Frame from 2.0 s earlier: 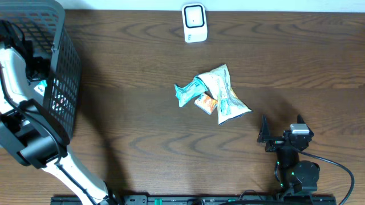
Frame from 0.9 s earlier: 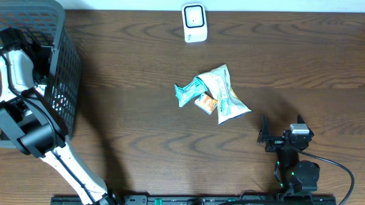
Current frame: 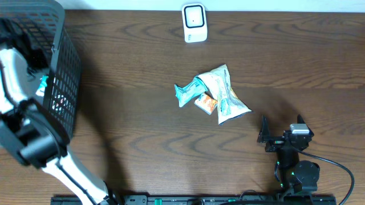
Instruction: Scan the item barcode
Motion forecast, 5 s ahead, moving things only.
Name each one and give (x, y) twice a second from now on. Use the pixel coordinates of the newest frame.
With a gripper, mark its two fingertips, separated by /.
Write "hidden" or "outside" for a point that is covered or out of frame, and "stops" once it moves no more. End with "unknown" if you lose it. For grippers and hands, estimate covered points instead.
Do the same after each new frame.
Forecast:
small teal and white packet: (42, 85) (42, 85) (42, 85) (42, 85) (42, 85) (42, 88) (41, 91) hidden (92, 27) (157, 53) (173, 68)
robot's left gripper: (34, 65)/(35, 65) (1, 36)/(2, 35) outside/(18, 25) (19, 71)/(45, 60) (38, 85)/(61, 79) (41, 87)/(54, 84) (34, 85)/(39, 82) outside/(2, 16) (104, 22)/(109, 19) (168, 51)/(173, 49) (171, 65)/(176, 65)

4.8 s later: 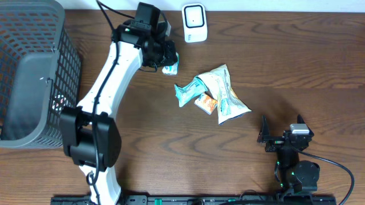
small teal and white packet: (171, 64) (176, 74) (179, 77) stops
robot's left gripper: (169, 61)/(175, 60) (172, 74)/(187, 73) (173, 78)/(191, 78) (149, 37)/(171, 36) (47, 36)/(69, 22) (11, 75)/(25, 54) (27, 97)/(41, 80) (49, 110)/(64, 96) (56, 114)/(70, 101) (63, 111)/(69, 104) (37, 80)/(42, 76)

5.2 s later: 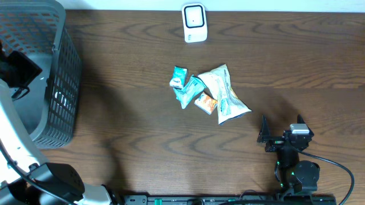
dark packet with round white logo: (60, 99) (60, 99) (62, 100) (63, 101) (63, 102) hidden (43, 82) (41, 72) (116, 80) (158, 93) (165, 100)
robot's left gripper: (24, 83)/(37, 69) (34, 97)/(52, 78) (49, 99)/(67, 82) (50, 102)/(68, 86) (57, 103)/(66, 96) (64, 101)/(66, 99) (31, 73)/(33, 70) (30, 55)/(33, 52) (130, 57)/(134, 56) (159, 83)/(163, 83) (156, 91)/(170, 91)

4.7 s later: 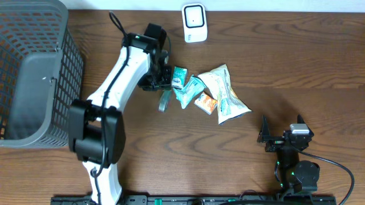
dark packet with round white logo: (165, 100) (166, 101) (166, 101) (168, 102) (172, 104) (176, 106) stops
robot's left gripper: (157, 90)/(169, 89) (155, 92)/(169, 91) (174, 90)/(189, 90) (149, 86)/(165, 87) (168, 103)/(182, 103) (169, 109)/(183, 109) (136, 102)/(143, 103) (103, 99)/(110, 98) (91, 100)/(100, 99) (82, 103)/(91, 101) (74, 105)/(85, 102)

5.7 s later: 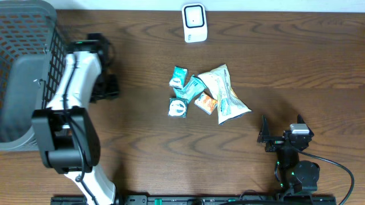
robot's left gripper: (97, 102)/(110, 99) (110, 104)/(138, 102) (107, 106)/(137, 103) (105, 124)/(138, 121) (105, 138)/(137, 132) (108, 137)/(139, 132) (109, 135)/(140, 129) (84, 143)/(116, 130) (59, 159)/(88, 136) stops
robot's right gripper: (265, 116)/(296, 116) (265, 116)/(296, 116) (265, 116)/(296, 116) (265, 116)/(296, 116) (265, 116)/(296, 116) (265, 116)/(296, 116) (255, 117)/(270, 119) (251, 120)/(254, 125) (251, 120)/(253, 125) (249, 127)/(251, 120) (266, 125)/(282, 104)

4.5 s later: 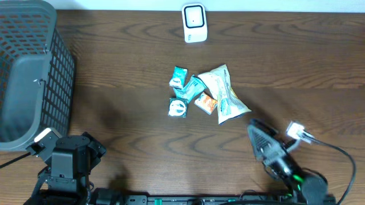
robot's right gripper: (249, 127)/(251, 120) (266, 125)/(282, 104) (237, 105)/(248, 82) (208, 83)/(233, 73) (211, 81)/(239, 77) (211, 83)/(239, 79) (206, 85)/(223, 81) (191, 81)/(210, 74) (192, 87)/(211, 78) (204, 83)/(225, 75) (212, 86)/(233, 78)

